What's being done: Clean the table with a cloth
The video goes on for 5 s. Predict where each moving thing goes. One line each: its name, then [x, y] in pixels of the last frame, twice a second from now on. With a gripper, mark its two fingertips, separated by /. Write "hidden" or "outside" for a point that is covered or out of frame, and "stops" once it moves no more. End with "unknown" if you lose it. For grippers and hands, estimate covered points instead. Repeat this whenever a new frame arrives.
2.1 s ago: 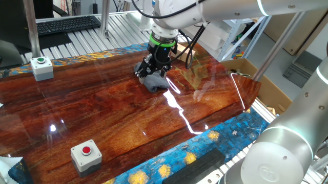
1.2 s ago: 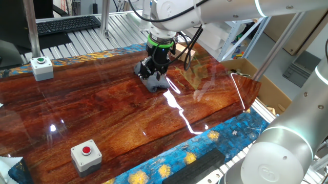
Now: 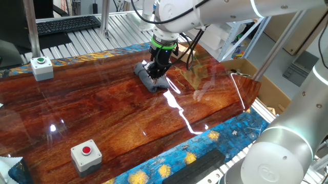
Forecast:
gripper: [153, 83]/[153, 83] [154, 83]/[154, 83] [153, 83]/[157, 82] [151, 82]/[158, 79] [150, 81]/[157, 79] [149, 80]/[160, 77] [148, 78]/[159, 75] [148, 77]/[159, 73] [148, 79]/[158, 75] [148, 79]/[159, 75] [153, 78]/[154, 78]

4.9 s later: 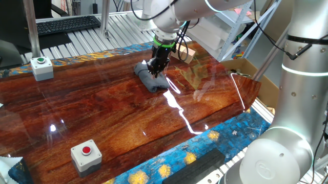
gripper: [152, 78]/[155, 77] [154, 78]/[154, 78] [154, 78]/[154, 78] [154, 78]/[154, 78] [151, 78]/[155, 76] [147, 78]/[157, 75] [142, 77]/[158, 73] [140, 76]/[157, 72] [139, 77]/[156, 73] [140, 78]/[154, 74] [144, 78]/[150, 76]

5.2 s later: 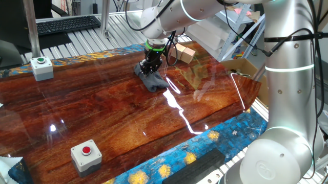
gray cloth: [151, 78] [151, 77] [149, 78] [146, 79] [139, 82] [132, 86] [126, 91] [123, 94] [123, 94] [126, 92] [136, 90]
gripper: [145, 77]/[149, 76] [146, 77]/[149, 77] [144, 78]/[148, 77] [141, 79]/[144, 78] [133, 81]/[137, 81] [126, 85]/[129, 85] [120, 90]/[124, 89] [117, 93]/[121, 92] [117, 92]/[121, 92] [120, 91]/[124, 90] [131, 88]/[135, 87]

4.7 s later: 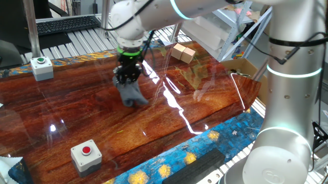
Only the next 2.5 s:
gray cloth: [129, 91] [141, 90] [146, 92] [149, 93] stops
gripper: [125, 89]/[129, 88] [137, 88]/[141, 87] [146, 91]/[149, 90] stops

